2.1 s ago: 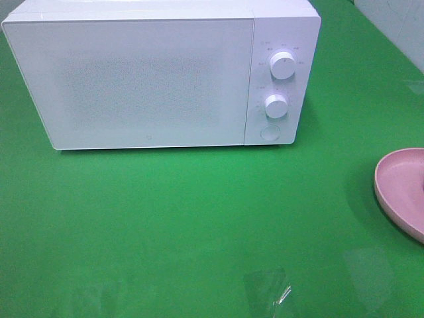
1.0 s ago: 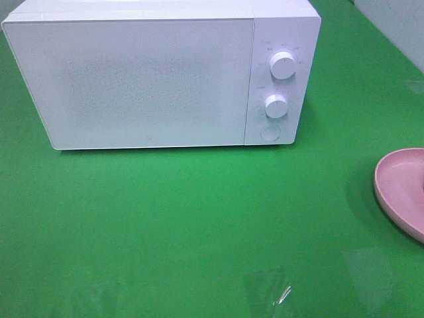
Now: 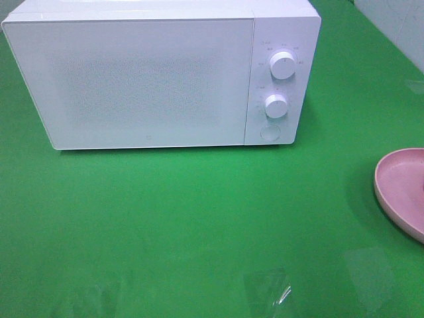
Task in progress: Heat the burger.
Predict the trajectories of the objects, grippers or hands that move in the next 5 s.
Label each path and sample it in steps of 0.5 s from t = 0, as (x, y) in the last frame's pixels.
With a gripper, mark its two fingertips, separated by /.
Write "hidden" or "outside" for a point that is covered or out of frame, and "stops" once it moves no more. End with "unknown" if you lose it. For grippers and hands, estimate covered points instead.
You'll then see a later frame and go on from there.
black robot gripper: outside outside outside (363, 79)/(367, 76) (306, 106)/(311, 102) (285, 133)/(289, 129) (289, 132)/(293, 130) (299, 139)/(301, 143) (296, 152)/(298, 157) (292, 149)/(293, 153) (284, 141)/(285, 146)

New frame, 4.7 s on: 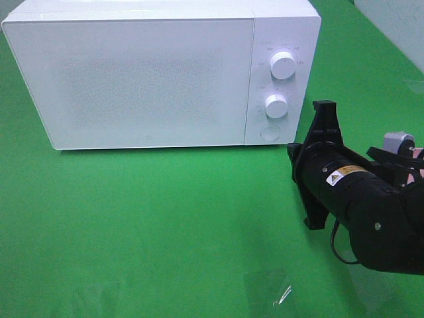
white microwave door: (140, 83) (140, 83) (140, 83) (140, 83) (140, 83) (140, 83) (140, 83) (122, 109) (95, 136) (91, 139) (87, 142)
black robot gripper: (290, 145)/(291, 150) (280, 139)/(281, 143) (270, 133)/(271, 138) (271, 132)/(273, 136) (267, 130)/(268, 135) (267, 130)/(269, 134) (268, 130)/(270, 134) (268, 129)/(269, 134) (268, 129)/(269, 134) (270, 131)/(272, 136) (272, 133)/(274, 137)

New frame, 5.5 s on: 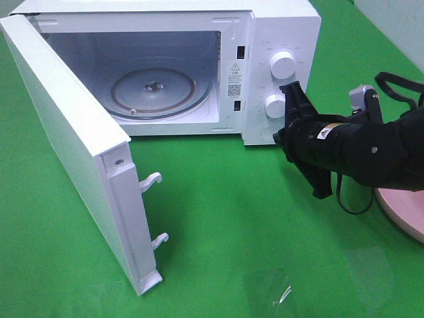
black robot gripper: (275, 135)/(277, 139) (274, 150)/(273, 154) (295, 185)/(296, 188) (333, 203)/(326, 206) (382, 197)/(361, 203) (394, 196)/(372, 206) (392, 194)/(363, 208) (403, 197)/(360, 211) (399, 199)/(371, 209) (390, 198)/(383, 205) (394, 199)/(387, 206)

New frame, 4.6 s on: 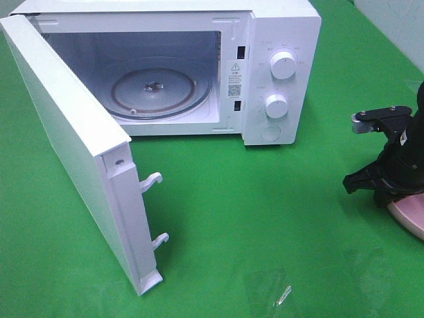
pink plate: (423, 197) (423, 195) (423, 194) (423, 185) hidden hidden hidden hidden (417, 202) (412, 207) (383, 197)
burger: hidden hidden hidden hidden hidden hidden hidden hidden (423, 171) (422, 177) (389, 166)
black robot gripper: (390, 198)/(383, 205) (395, 199)/(388, 207) (405, 208)/(398, 215) (409, 199)/(403, 206) (419, 207)/(414, 214) (423, 219)/(422, 226) (419, 225)/(418, 232) (410, 231)/(409, 238) (401, 236)/(399, 244) (400, 247)/(399, 255) (385, 235)/(384, 243)

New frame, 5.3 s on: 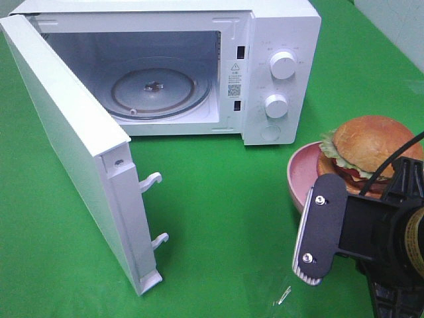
pink plate: (366, 191) (343, 170) (311, 164) (281, 166) (263, 163) (260, 159) (260, 155) (256, 148) (240, 144) (220, 144) (206, 138)
burger: (370, 159) (341, 136) (301, 127) (267, 127) (244, 126) (238, 124) (236, 123) (233, 116) (220, 112) (201, 113) (188, 109)
black robot gripper: (376, 228)/(376, 236) (361, 207)/(360, 215) (339, 201)/(339, 209) (319, 203)/(317, 211) (308, 200)/(305, 208) (306, 195)/(299, 205) (305, 191)/(295, 202) (299, 184)/(289, 194) (285, 178)/(275, 189) (268, 176)/(258, 187) (250, 169)/(241, 179)

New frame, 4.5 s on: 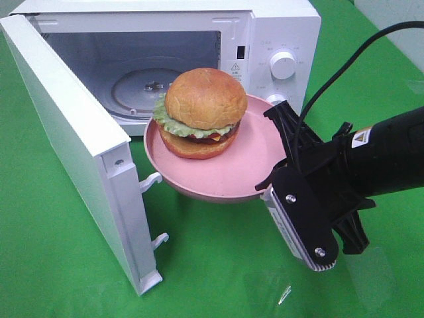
pink plate: (220, 144) (206, 138) (192, 133) (177, 122) (164, 113) (156, 109) (151, 107) (147, 101) (146, 97) (145, 92) (145, 83)
burger: (201, 113) (188, 109) (174, 104) (161, 95) (148, 86) (139, 84) (134, 81) (131, 77) (132, 74) (135, 70) (139, 61)
black robot gripper: (268, 176)/(258, 187) (250, 169)/(241, 179) (232, 161)/(224, 170) (214, 148)/(206, 157) (197, 136)/(190, 144) (186, 130)/(180, 138) (179, 126)/(173, 134) (171, 119)/(165, 127) (165, 113)/(160, 121) (160, 106)/(155, 114) (155, 96)/(151, 104)

